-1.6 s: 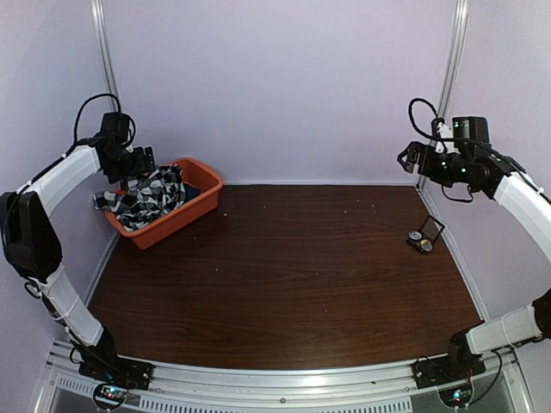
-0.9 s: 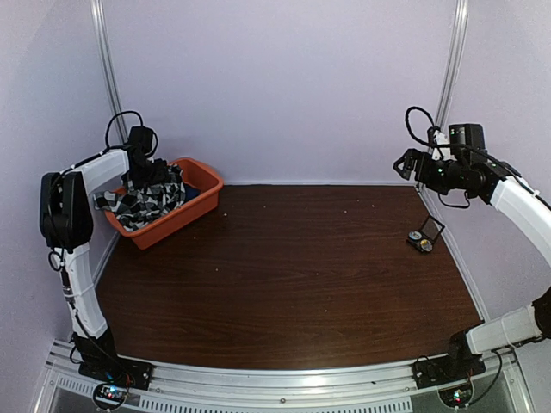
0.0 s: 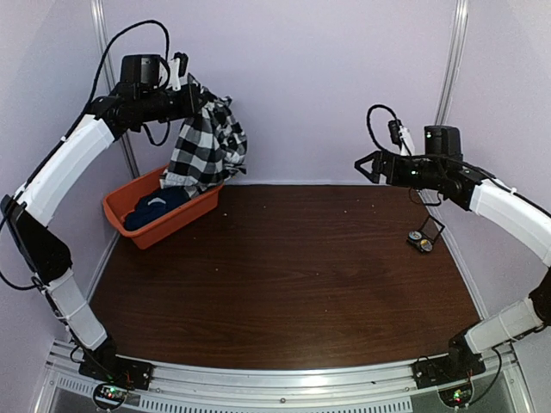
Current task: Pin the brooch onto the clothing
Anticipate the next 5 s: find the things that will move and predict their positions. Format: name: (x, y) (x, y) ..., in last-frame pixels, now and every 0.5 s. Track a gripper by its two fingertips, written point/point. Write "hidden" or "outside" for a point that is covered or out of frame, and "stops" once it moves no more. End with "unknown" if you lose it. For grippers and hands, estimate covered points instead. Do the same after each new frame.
black and white checked shirt: (207, 148) (262, 182) (248, 187) (266, 222) (262, 241) (261, 243) (274, 242) (308, 238) (331, 231) (338, 231) (347, 238)
left gripper: (207, 98)/(205, 102) (245, 114)/(244, 118) (255, 127)/(254, 130) (261, 157)/(260, 161) (261, 186)/(260, 189) (261, 186)/(260, 189) (252, 180)/(255, 192) (240, 181)/(241, 194) (246, 202)/(240, 207) (260, 229)/(253, 236) (266, 253)/(259, 261)
right gripper: (355, 163)/(358, 168) (317, 165)/(319, 181) (300, 192)/(302, 198) (303, 176)/(300, 197) (307, 178)/(307, 201) (299, 208)/(299, 220) (312, 197)/(314, 203) (340, 162)/(342, 166) (360, 146)/(361, 150) (374, 144)/(375, 148) (380, 160)/(381, 164)

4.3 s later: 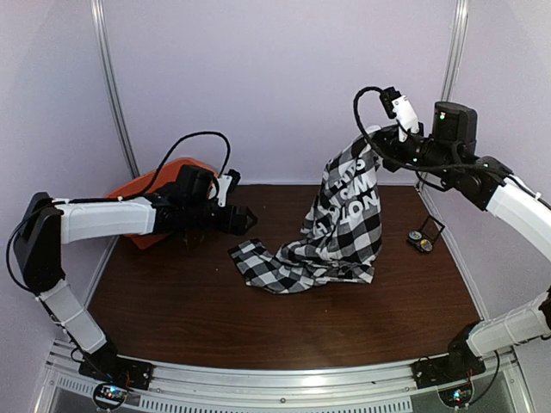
black and white checked shirt: (333, 227) (343, 235) (353, 242) (347, 241) (338, 239) (336, 237) (337, 235) (339, 233) (339, 233) (337, 234) (319, 244)
left gripper: (257, 219)/(250, 224) (263, 242)/(256, 249) (269, 265)/(263, 275) (261, 244)/(257, 249) (258, 223)/(254, 227) (291, 256)/(281, 268) (311, 277)/(296, 290) (322, 290)/(303, 300) (322, 286)/(304, 295) (300, 279)/(290, 286) (258, 261)/(252, 266)
right gripper: (371, 137)/(373, 141) (377, 153)/(379, 157) (383, 169)/(384, 173) (381, 177)/(382, 182) (375, 201)/(377, 205) (375, 205)/(381, 214) (384, 196)/(389, 207) (394, 185)/(399, 195) (395, 183)/(399, 194) (380, 193)/(387, 206) (339, 247)/(351, 257)

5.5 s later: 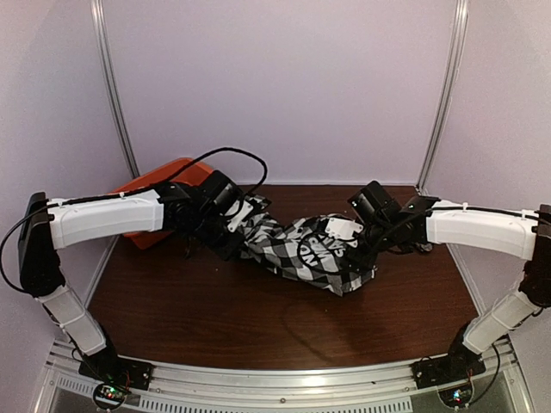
black and white checked shirt: (301, 250) (291, 251) (280, 253) (279, 254) (279, 255) (290, 218) (291, 221) (286, 245) (283, 251) stops
left gripper: (235, 253)/(230, 257) (229, 231)/(225, 235) (223, 209)/(220, 212) (221, 210)/(218, 213) (220, 212)/(216, 215) (204, 163)/(202, 167) (201, 161)/(199, 165) (205, 206)/(201, 209) (212, 226)/(204, 230) (223, 241)/(216, 251) (242, 255)/(235, 265)
right gripper: (348, 260)/(358, 268) (344, 280)/(353, 289) (339, 301)/(348, 309) (328, 300)/(336, 308) (331, 302)/(336, 306) (373, 214)/(376, 219) (372, 191)/(375, 195) (345, 210)/(348, 214) (338, 220)/(341, 224) (340, 225)/(343, 228) (341, 224)/(344, 227)

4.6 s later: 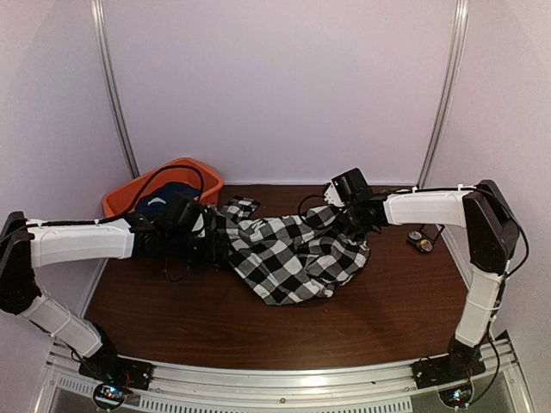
black and white checked shirt: (283, 252) (285, 252) (285, 252) (281, 240) (273, 234) (254, 255) (257, 269) (258, 278) stops
left gripper: (226, 250)/(221, 262) (248, 257)/(241, 267) (248, 260)/(244, 265) (233, 218)/(230, 223) (211, 189)/(209, 193) (167, 226)/(166, 230) (174, 259)/(172, 264) (186, 284)/(181, 289) (207, 295)/(198, 300) (229, 307)/(214, 311) (235, 305)/(223, 309)
right gripper: (340, 225)/(343, 228) (341, 224)/(344, 227) (341, 224)/(344, 227) (345, 213)/(348, 217) (349, 211)/(353, 214) (355, 245)/(360, 248) (360, 276)/(365, 278) (362, 294)/(368, 296) (360, 288)/(371, 289) (358, 282)/(373, 283) (359, 280)/(371, 281)

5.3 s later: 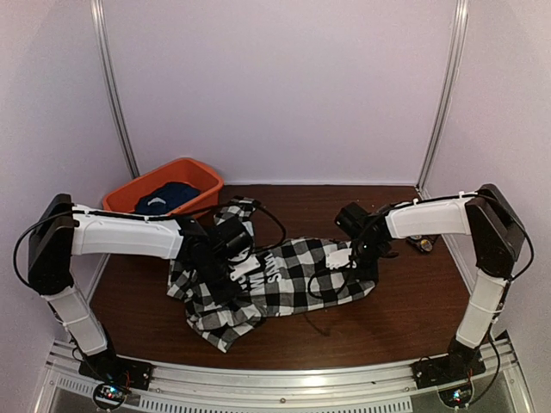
left gripper: (233, 300)/(227, 303) (229, 294)/(223, 297) (231, 299)/(224, 302) (227, 292)/(222, 294) (226, 269)/(220, 272) (232, 278)/(223, 282) (242, 282)/(226, 289) (258, 267)/(237, 278) stops
right gripper: (361, 278)/(368, 279) (361, 276)/(368, 277) (358, 280)/(365, 281) (361, 276)/(367, 277) (373, 258)/(378, 258) (376, 256)/(387, 258) (374, 241)/(389, 249) (392, 198)/(400, 213) (407, 222)/(427, 227) (415, 242)/(433, 250) (419, 242)/(431, 250)

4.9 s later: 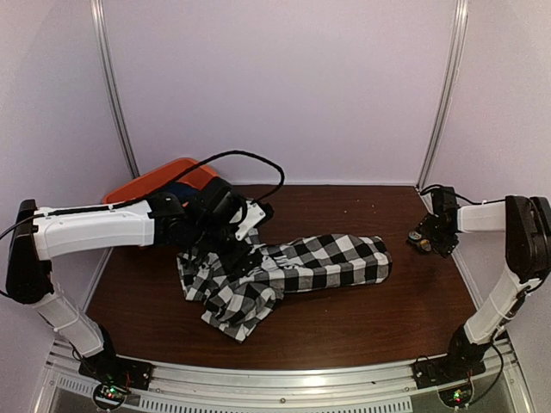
round yellow brooch: (426, 245) (426, 245) (426, 245) (426, 245) (426, 245) (426, 245) hidden hidden hidden hidden (319, 216)
left gripper: (256, 265)/(234, 277) (256, 265)/(234, 277) (256, 265)/(234, 277) (256, 265)/(234, 277) (256, 265)/(234, 277) (256, 265)/(234, 277) (256, 265)/(234, 277) (257, 265)/(235, 277) (266, 262)/(247, 275) (277, 259)/(259, 273) (288, 256)/(272, 271)
right gripper: (419, 242)/(431, 250) (421, 243)/(430, 250) (421, 243)/(429, 250) (422, 243)/(429, 250) (422, 243)/(428, 250) (422, 244)/(428, 249) (423, 243)/(427, 248) (427, 235)/(431, 240) (392, 226)/(397, 232) (355, 218)/(360, 224) (318, 210)/(323, 216)

